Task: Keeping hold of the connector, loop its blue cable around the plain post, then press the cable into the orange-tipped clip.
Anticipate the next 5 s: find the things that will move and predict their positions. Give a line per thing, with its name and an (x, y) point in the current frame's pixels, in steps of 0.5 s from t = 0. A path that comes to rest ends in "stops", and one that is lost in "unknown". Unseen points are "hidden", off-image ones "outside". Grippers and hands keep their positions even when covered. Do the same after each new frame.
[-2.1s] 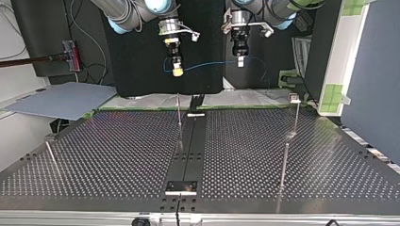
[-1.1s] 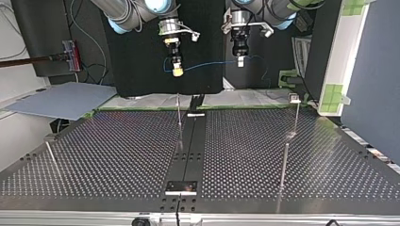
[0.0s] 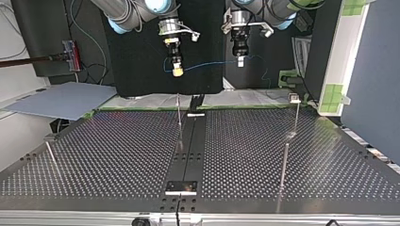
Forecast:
blue cable with connector: (222, 63) (222, 63) (222, 63) (222, 63) (222, 63) (224, 59) (224, 59) (224, 59) (222, 57) (221, 62) (223, 73)
robot's left gripper: (241, 65) (241, 65) (241, 65) (241, 65) (241, 65) (243, 62) (244, 62) (244, 62) (243, 60) (240, 64) (246, 76)
robot's right gripper: (179, 72) (179, 72) (179, 72) (179, 72) (179, 72) (181, 66) (181, 63) (181, 63) (177, 62) (177, 70) (183, 88)

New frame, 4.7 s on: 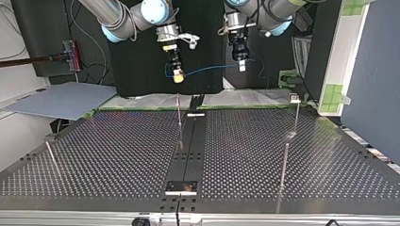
blue cable with connector: (223, 66) (224, 78) (227, 92) (234, 108) (244, 124) (250, 138) (259, 146) (263, 152) stops
robot's left gripper: (242, 70) (249, 79) (262, 93) (294, 112) (322, 134) (329, 162) (341, 173) (322, 170) (316, 168) (304, 166) (302, 162)
robot's right gripper: (180, 77) (185, 94) (176, 113) (166, 119) (171, 128) (170, 141) (175, 142) (178, 142) (181, 141) (188, 135) (191, 130)

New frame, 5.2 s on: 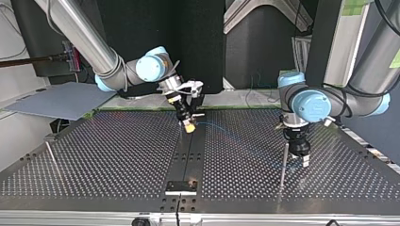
blue cable with connector: (266, 150) (266, 147) (264, 144) (262, 139) (260, 135) (258, 131) (256, 129) (255, 128) (256, 127) stops
robot's right gripper: (192, 126) (194, 118) (196, 104) (197, 93) (192, 84) (185, 75) (180, 62) (178, 62) (173, 68) (170, 71) (165, 72)

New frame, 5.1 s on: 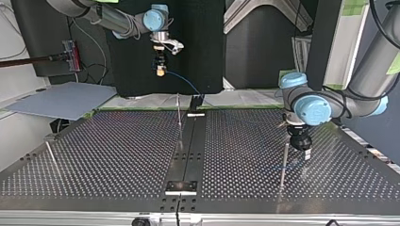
robot's left gripper: (304, 154) (304, 154) (304, 153) (298, 155) (299, 155) (307, 150) (304, 146) (302, 133) (298, 117) (300, 109) (321, 121)
robot's right gripper: (163, 72) (155, 67) (154, 67) (156, 69) stops

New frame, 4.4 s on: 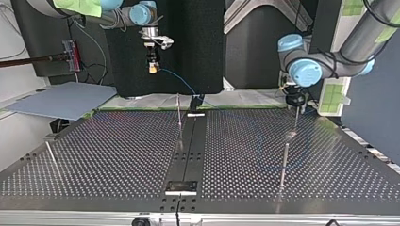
robot's left gripper: (298, 110) (317, 118) (336, 133) (351, 142) (340, 136) (314, 120) (296, 121) (295, 131) (295, 131) (298, 130) (286, 134)

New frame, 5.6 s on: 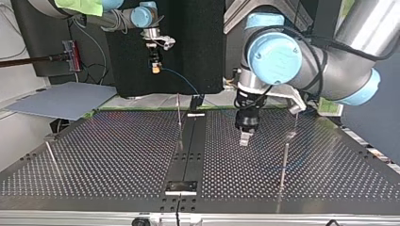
robot's left gripper: (247, 138) (233, 134) (245, 143) (254, 147) (255, 146) (261, 147) (258, 148) (263, 151) (264, 144) (262, 136) (258, 131)

